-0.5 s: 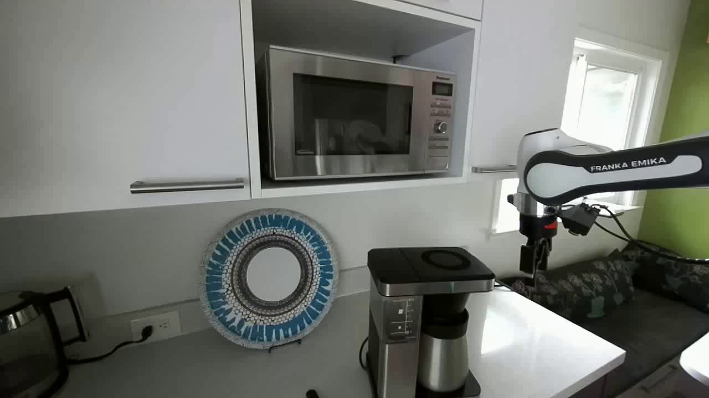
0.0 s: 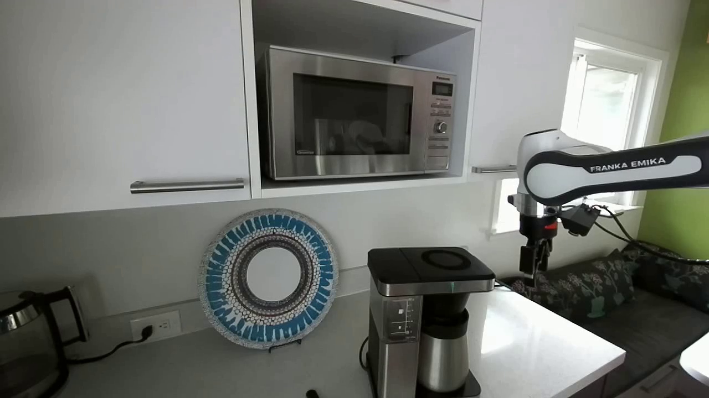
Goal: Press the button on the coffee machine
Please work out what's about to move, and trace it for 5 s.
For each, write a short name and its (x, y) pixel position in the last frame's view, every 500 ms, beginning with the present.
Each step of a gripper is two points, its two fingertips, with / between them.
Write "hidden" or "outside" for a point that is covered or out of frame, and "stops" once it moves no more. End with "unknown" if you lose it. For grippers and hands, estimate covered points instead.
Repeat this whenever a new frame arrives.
gripper: (542, 271)/(531, 286) (570, 310)/(553, 320) (577, 350)/(548, 347) (575, 351)/(546, 347) (568, 371)/(532, 358) (539, 378)/(503, 355) (505, 374)/(483, 354) (484, 368)/(480, 364) (479, 370)/(479, 370) (475, 369)/(475, 369) (470, 371)/(470, 371)

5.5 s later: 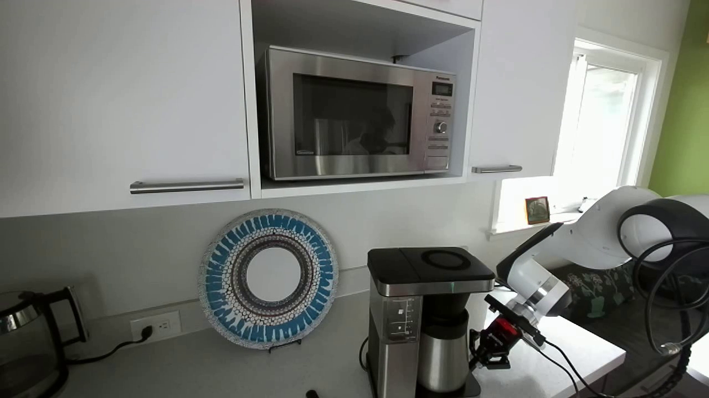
gripper: (468, 372)/(467, 372) (467, 372)/(467, 371) (467, 372)/(467, 371) (467, 372)/(467, 371) (467, 371)/(467, 371) (471, 371)/(471, 371) (490, 374)/(475, 363) (513, 361)/(482, 342) (533, 340)/(499, 328) (541, 314)/(509, 307) (555, 292)/(525, 291)

